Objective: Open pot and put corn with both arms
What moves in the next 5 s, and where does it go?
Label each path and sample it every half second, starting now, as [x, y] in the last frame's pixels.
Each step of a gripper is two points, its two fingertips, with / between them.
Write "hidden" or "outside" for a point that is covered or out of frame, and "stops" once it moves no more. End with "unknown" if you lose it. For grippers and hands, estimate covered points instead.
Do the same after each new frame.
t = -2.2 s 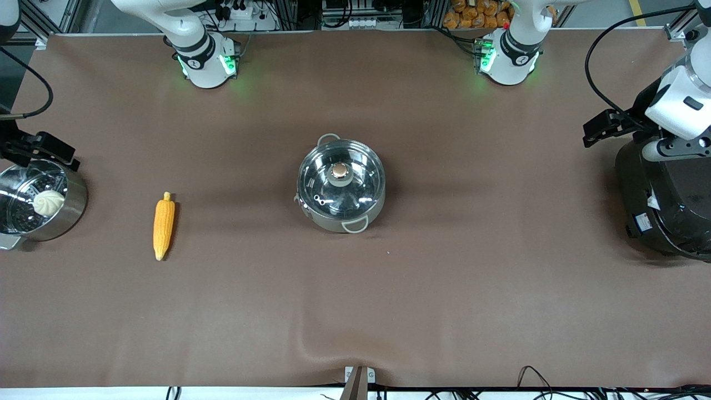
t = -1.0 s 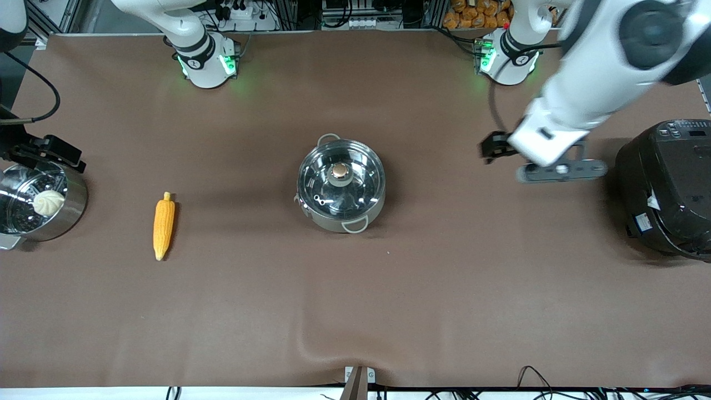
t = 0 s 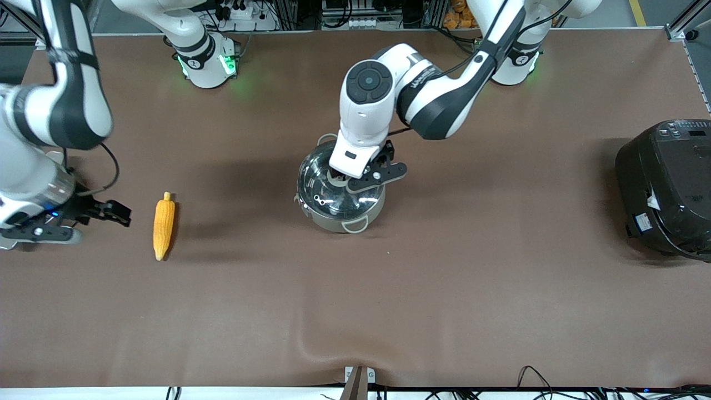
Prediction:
yellow corn cob: [163, 227] [163, 227] [163, 227] [163, 227] [163, 227] [164, 227] [166, 229] [169, 228] [207, 216] [272, 196] [320, 184]
glass pot lid with knob: [341, 179] [341, 179] [341, 179] [341, 179] [341, 179] [341, 179] [351, 177] [411, 176] [491, 176] [525, 180] [522, 186]
robot's left gripper: [343, 177]/[375, 166] [332, 179]/[360, 168] [330, 181]/[357, 171] [327, 179]/[352, 169] [327, 177]/[350, 169] [331, 177]/[347, 171] [335, 175]/[351, 168] [390, 169]/[409, 160] [493, 173]/[514, 167] [533, 183]/[551, 179] [517, 182]/[532, 179]
robot's right gripper: [88, 221]/[126, 223] [124, 234]/[157, 233] [130, 242]/[162, 239] [144, 242]/[174, 237] [145, 232]/[174, 227] [157, 226]/[178, 223] [163, 230]/[174, 228] [153, 233]/[165, 231] [201, 218]/[214, 216] [274, 189]/[288, 188] [322, 181]/[335, 181]

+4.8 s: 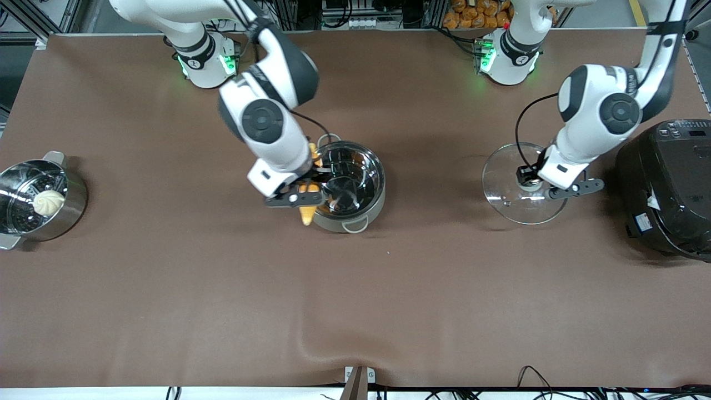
yellow corn cob: [310, 184] [337, 183] stops
glass pot lid with knob: [526, 183] [515, 190] [511, 193] stops
robot's left gripper: [522, 182]/[539, 179] [511, 187]/[526, 184] [506, 191]/[521, 188] [510, 201]/[536, 195] [545, 191]/[581, 183] [578, 170]/[621, 162] [590, 151]/[635, 143] [601, 145]/[645, 136] [594, 149]/[638, 141] stops
robot's right gripper: [305, 184]/[318, 183] [332, 176]/[345, 175] [324, 178]/[350, 177] [314, 186]/[347, 184] [210, 189]/[247, 196] [84, 175]/[126, 178] [33, 157]/[76, 159] [24, 155]/[69, 156] [28, 156]/[72, 157] [45, 147]/[88, 147] [39, 135]/[83, 135]

